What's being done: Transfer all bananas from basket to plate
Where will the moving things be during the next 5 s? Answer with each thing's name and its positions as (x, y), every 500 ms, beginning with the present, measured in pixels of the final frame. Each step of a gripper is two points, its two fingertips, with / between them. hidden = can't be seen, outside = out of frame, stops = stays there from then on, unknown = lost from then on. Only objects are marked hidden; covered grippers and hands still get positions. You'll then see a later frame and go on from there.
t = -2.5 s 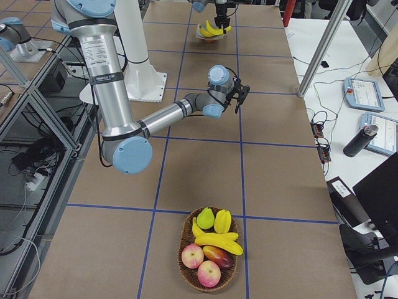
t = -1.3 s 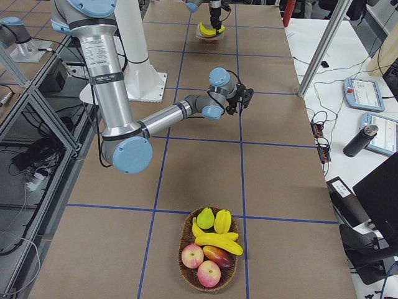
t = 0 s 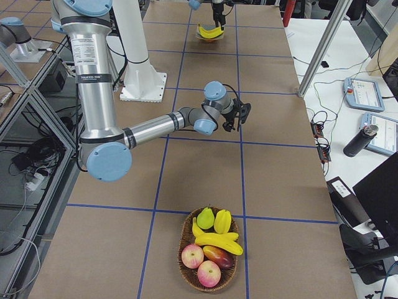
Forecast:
robot's left gripper: (217, 27)/(222, 30) (222, 27)/(227, 29) (224, 28)/(229, 30) (224, 28)/(229, 29) (225, 28)/(229, 29) (225, 27)/(230, 29) (224, 26)/(229, 26) stops
robot's right gripper: (241, 111)/(234, 127) (233, 149)/(227, 166) (224, 191)/(218, 210) (225, 215)/(219, 235) (227, 223)/(223, 242) (216, 231)/(212, 251) (220, 229)/(214, 248) (216, 233)/(210, 251) (215, 234)/(209, 251) (215, 237)/(213, 246) (218, 230)/(216, 239)

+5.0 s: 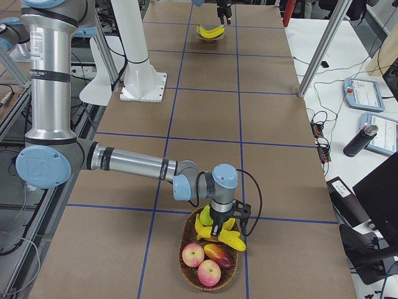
yellow banana: (223, 237) (225, 232) (230, 194) (237, 136) (235, 99) (228, 74) (226, 64) (223, 55) (220, 48) (218, 46) (217, 45)
robot's left gripper: (223, 24)/(229, 24) (223, 24)/(229, 24) (224, 25)/(230, 25) (229, 30)/(236, 29) (230, 35)/(238, 34) (227, 39)/(236, 37) (224, 42)/(233, 40) (223, 46)/(232, 43) stops
robot's right gripper: (218, 230)/(216, 238) (219, 223)/(217, 232) (231, 184)/(230, 193) (237, 129)/(236, 137) (229, 85)/(229, 92) (223, 66)/(223, 73) (221, 58)/(221, 65) (218, 50)/(218, 57) (215, 44)/(216, 51) (214, 40)/(215, 48) (214, 39)/(215, 47)

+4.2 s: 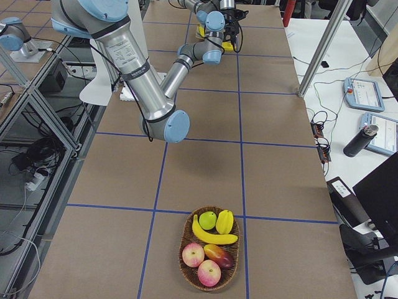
yellow banana: (219, 46) (218, 45) (217, 44) (216, 44) (216, 40) (217, 37) (219, 31) (219, 27) (217, 27) (214, 28) (213, 29)
robot's left gripper: (224, 46)/(233, 43) (224, 47)/(233, 44) (225, 48)/(230, 46) (225, 48)/(229, 46) (225, 48)/(229, 46) (225, 43)/(229, 42) (227, 31)/(230, 30) (224, 29)/(227, 29) (220, 29)/(222, 30) (219, 28)/(221, 30) (217, 30)/(219, 33)
robot's right gripper: (215, 42)/(215, 50) (214, 40)/(215, 47) (214, 39)/(215, 47) (215, 39)/(215, 48) (214, 34)/(215, 51) (215, 44)/(215, 61) (223, 64)/(222, 81) (231, 86)/(228, 103) (235, 98)/(231, 114) stops

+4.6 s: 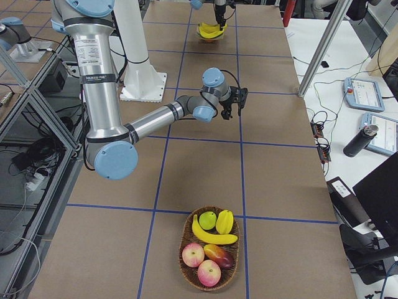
robot's right gripper: (236, 100)/(231, 116) (235, 101)/(231, 117) (235, 102)/(230, 118) (235, 102)/(230, 118) (234, 119)/(229, 136) (229, 153)/(225, 171) (226, 174)/(219, 192) (237, 192)/(231, 211) (244, 210)/(239, 231) (243, 217)/(241, 237) (239, 219)/(238, 238)

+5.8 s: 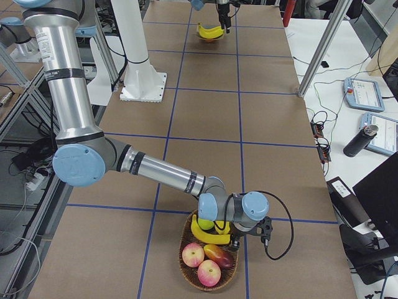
robot's right gripper: (233, 225)/(230, 244) (238, 222)/(234, 241) (235, 225)/(231, 243) (232, 226)/(229, 243) (230, 228)/(227, 245) (229, 230)/(227, 246) (228, 231)/(226, 244) (227, 232)/(226, 243) (227, 231)/(226, 241) (233, 230)/(232, 240) (237, 227)/(237, 237)

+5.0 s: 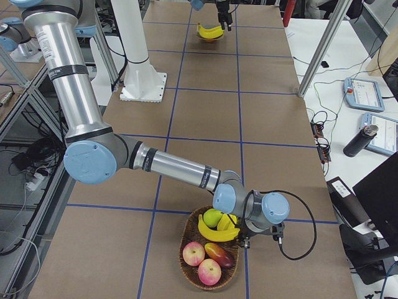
curved yellow banana: (217, 233) (218, 232) (220, 231) (225, 218) (236, 186) (244, 151) (251, 122) (255, 99) (254, 83) (251, 73) (246, 65)
robot's left gripper: (224, 29)/(229, 30) (223, 30)/(229, 31) (223, 30)/(229, 31) (223, 30)/(229, 32) (224, 32)/(230, 32) (225, 36)/(232, 36) (224, 42)/(233, 41) (224, 48)/(236, 45) (227, 51)/(240, 46) (230, 51)/(245, 45) (231, 53)/(245, 46)
robot's right gripper: (237, 227)/(237, 237) (239, 227)/(239, 237) (241, 226)/(241, 237) (246, 210)/(246, 221) (257, 183)/(256, 193) (263, 150)/(259, 158) (266, 124)/(261, 130) (267, 101)/(261, 106) (266, 85)/(259, 89) (261, 73)/(254, 77) (256, 64)/(249, 68)

